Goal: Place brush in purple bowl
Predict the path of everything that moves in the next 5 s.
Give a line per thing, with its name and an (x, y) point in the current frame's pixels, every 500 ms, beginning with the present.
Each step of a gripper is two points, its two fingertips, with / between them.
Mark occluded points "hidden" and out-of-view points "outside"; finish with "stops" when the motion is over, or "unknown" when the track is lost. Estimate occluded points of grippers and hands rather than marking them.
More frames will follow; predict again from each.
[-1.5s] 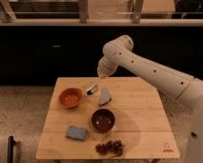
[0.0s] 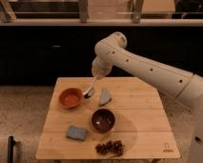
white dish brush: (90, 90) (89, 91) (89, 92) (89, 93) (89, 95) (89, 98) (92, 110) (93, 118) (90, 120) (92, 121) (94, 121)
robot's right gripper: (97, 76)/(95, 75) (97, 76)/(95, 75) (95, 77)/(93, 76) (94, 78)/(92, 77) (94, 80)/(92, 79) (93, 81)/(92, 80) (98, 93)/(97, 92) (100, 103)/(99, 102) (98, 105)/(96, 104) (99, 108)/(98, 107) (103, 110)/(102, 108)

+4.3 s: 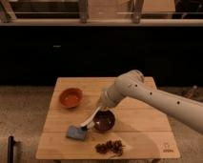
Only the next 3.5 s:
white dish brush: (91, 121) (93, 121) (94, 121) (96, 120) (97, 120) (101, 122) (108, 123) (121, 119)
robot's right gripper: (98, 107)/(97, 105) (102, 110)/(100, 108) (104, 110)/(103, 108) (105, 109)/(104, 107) (108, 115)/(102, 105) (113, 120)/(102, 101) (114, 120)/(102, 100) (114, 118)/(102, 99)

